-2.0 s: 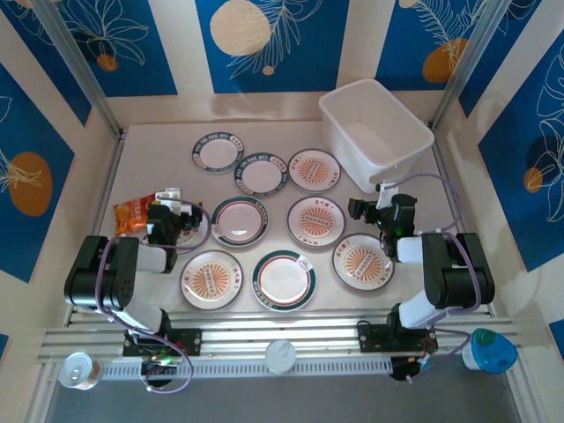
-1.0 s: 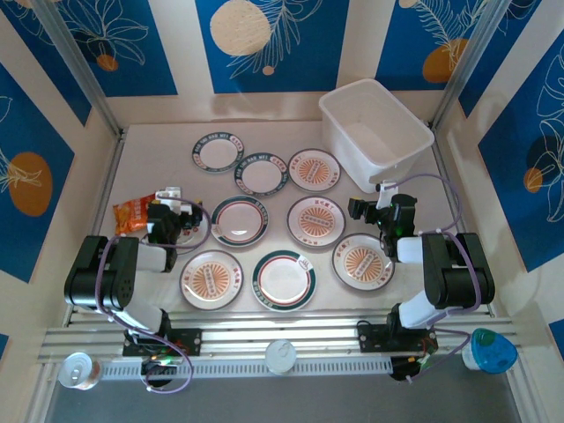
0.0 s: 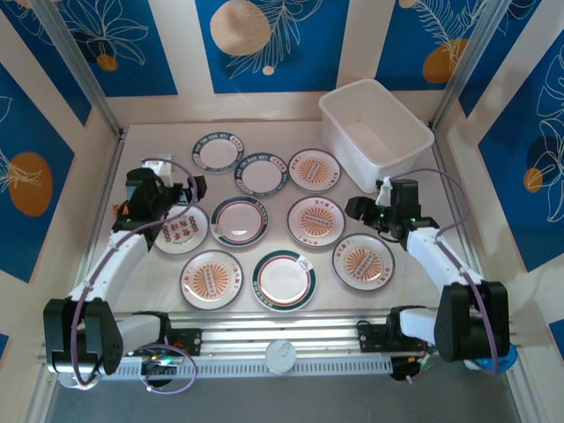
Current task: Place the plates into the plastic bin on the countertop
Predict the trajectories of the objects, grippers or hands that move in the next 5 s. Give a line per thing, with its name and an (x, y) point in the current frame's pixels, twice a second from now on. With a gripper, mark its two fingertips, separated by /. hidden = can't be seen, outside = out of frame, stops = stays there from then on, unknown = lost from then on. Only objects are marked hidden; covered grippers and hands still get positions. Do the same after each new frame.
orange sunburst plate: (316, 221) (316, 221) (316, 221) (316, 221) (313, 222) (310, 222) (308, 221) (308, 213) (306, 201) (309, 199) (316, 195)
robot's left gripper: (172, 178)/(201, 178) (186, 193)/(213, 193) (196, 198)/(222, 200) (200, 196)/(225, 198) (202, 197)/(227, 200) (209, 194)/(234, 196) (234, 196)/(256, 195) (252, 198)/(272, 195) (273, 199)/(288, 198) (286, 195)/(288, 194) (294, 190)/(294, 190)
robot's right gripper: (348, 206)/(362, 212) (336, 215)/(350, 217) (338, 221)/(350, 222) (336, 222)/(345, 222) (337, 220)/(340, 220) (336, 217)/(337, 217) (335, 214)/(335, 214) (336, 208)/(336, 208) (335, 197)/(336, 197) (337, 196)/(337, 196) (339, 191)/(343, 192)

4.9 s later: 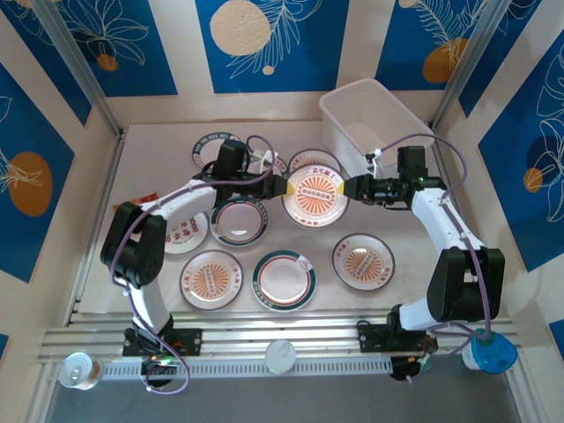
orange sunburst plate: (316, 196) (316, 195) (340, 165) (365, 122) (370, 113) (366, 118) (361, 123) (358, 134) (356, 144) stops
robot's left gripper: (293, 191)/(293, 191) (295, 191)/(295, 191) (281, 178)/(298, 177) (252, 166)/(273, 168) (249, 185)/(270, 185) (249, 189)/(269, 189) stops
robot's right gripper: (339, 190)/(343, 192) (340, 197)/(341, 197) (354, 188)/(355, 188) (388, 129)/(388, 130) (382, 121)/(383, 122) (370, 125)/(370, 126) (368, 128)/(368, 129) (363, 132)/(368, 140) (369, 122)/(385, 137) (342, 111)/(365, 119) (331, 119)/(353, 122)

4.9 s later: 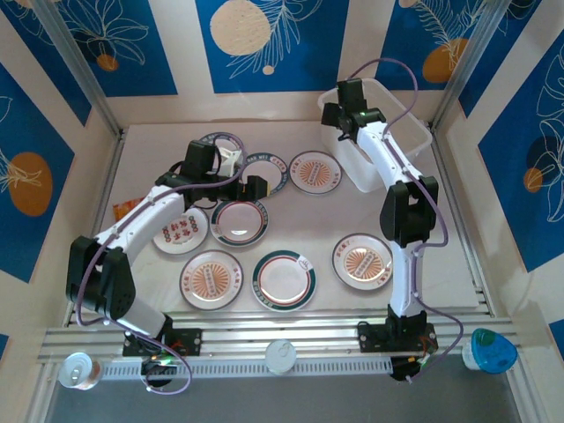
orange sunburst plate: (356, 145) (358, 147) (360, 150) (362, 152) (373, 160) (374, 161) (377, 161) (377, 160) (373, 162) hidden hidden
orange sunburst plate: (315, 172) (315, 173) (316, 174) (316, 175) (316, 176) (316, 176) (316, 176) (316, 176) (316, 176) (315, 180) (314, 184)
white plastic bin: (372, 135) (375, 138) (377, 141) (380, 144) (391, 151) (393, 152) (394, 152) (394, 152) (389, 154) (387, 151) (386, 147)
robot's right gripper: (331, 114)/(354, 117) (333, 128)/(348, 128) (343, 147)/(353, 145) (358, 160)/(363, 158) (371, 166)/(381, 161) (337, 122)/(354, 124) (330, 116)/(347, 122) (333, 117)/(347, 121) (332, 116)/(338, 116) (329, 117)/(334, 116) (317, 127)/(320, 125)

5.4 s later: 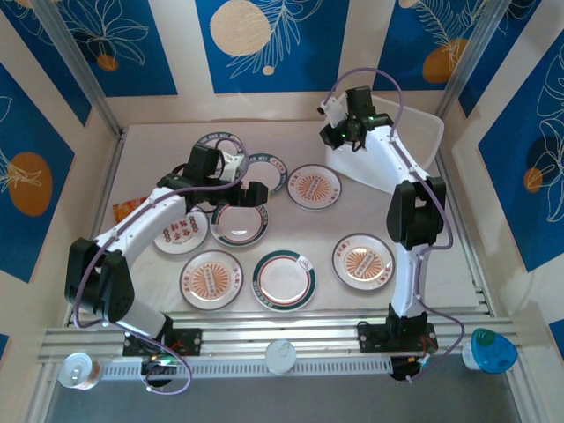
orange sunburst plate: (314, 187) (314, 187) (313, 187) (309, 189) (304, 189) (304, 189) (304, 189) (305, 189) (306, 187) (309, 185) (305, 175)
white plastic bin: (384, 145) (404, 153) (403, 169) (397, 181) (392, 181) (393, 180) (393, 180) (393, 179) (394, 179) (397, 180) (398, 180)
robot's left gripper: (246, 197)/(268, 198) (247, 198)/(270, 198) (248, 193)/(271, 194) (249, 196)/(272, 192) (261, 201)/(283, 188) (268, 208)/(288, 194) (280, 207)/(298, 193) (283, 208)/(298, 195) (289, 204)/(294, 199) (294, 197)/(294, 197) (287, 186)/(287, 186)
robot's right gripper: (325, 135)/(328, 132) (345, 145)/(348, 142) (348, 173)/(350, 170) (340, 199)/(342, 195) (339, 201)/(341, 196) (341, 189)/(348, 179) (344, 183)/(356, 171) (346, 189)/(358, 178) (346, 196)/(357, 187) (345, 198)/(356, 188) (349, 193)/(361, 184)

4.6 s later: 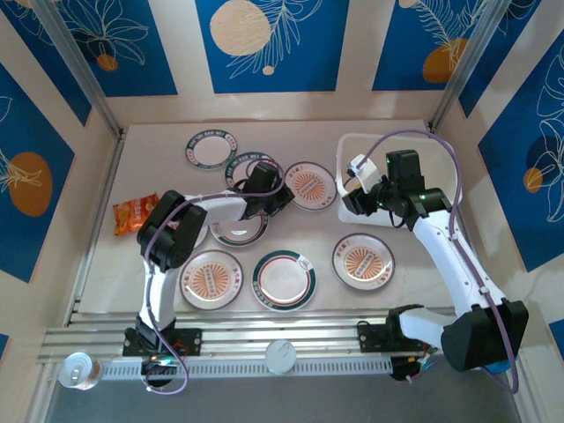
orange sunburst plate: (309, 185) (304, 173) (292, 163) (297, 163) (302, 163) (305, 163) (325, 158) (359, 156) (373, 170) (375, 181) (372, 188)
robot's left gripper: (293, 198)/(293, 198) (286, 183)/(286, 183) (265, 176)/(265, 176) (269, 174)/(269, 174) (275, 174)/(275, 174) (278, 172)/(278, 172) (272, 174)/(288, 165) (259, 172)/(280, 166) (260, 177)/(281, 170) (258, 180)/(280, 174) (255, 186)/(278, 180)
robot's right gripper: (346, 197)/(357, 188) (349, 187)/(362, 179) (337, 173)/(351, 172) (334, 160)/(343, 163) (335, 157)/(342, 159) (333, 164)/(335, 164) (348, 161)/(349, 161) (401, 165)/(401, 166) (403, 179)/(404, 179) (393, 185)/(394, 185) (389, 187)/(401, 195)

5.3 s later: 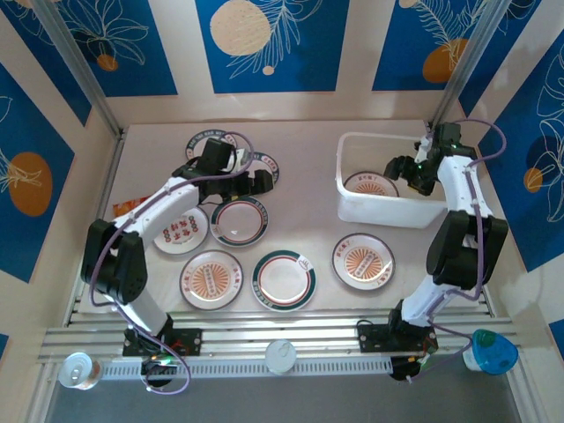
orange sunburst plate: (371, 190) (371, 190) (355, 189) (329, 187) (324, 188) stops
white plastic bin: (398, 180) (397, 180) (379, 177) (348, 171) (341, 171) stops
plate with green and red rim: (239, 221) (239, 221) (239, 221) (239, 221) (239, 221) (239, 221) (239, 221) (240, 221) (246, 220) stops
robot's left gripper: (245, 192)/(270, 186) (214, 207)/(241, 198) (205, 224)/(233, 216) (200, 226)/(228, 217) (198, 240)/(221, 228) (210, 241)/(229, 227) (215, 241)/(231, 229) (219, 239)/(232, 229) (225, 236)/(228, 233) (227, 227)/(227, 227) (225, 225)/(225, 225)
robot's right gripper: (388, 176)/(408, 186) (346, 163)/(367, 168) (312, 153)/(329, 154) (275, 169)/(290, 166) (307, 158)/(325, 157) (327, 186)/(345, 186) (331, 182)/(350, 184) (332, 183)/(350, 184) (332, 183)/(350, 185) (329, 184)/(347, 185) (325, 184)/(342, 186)

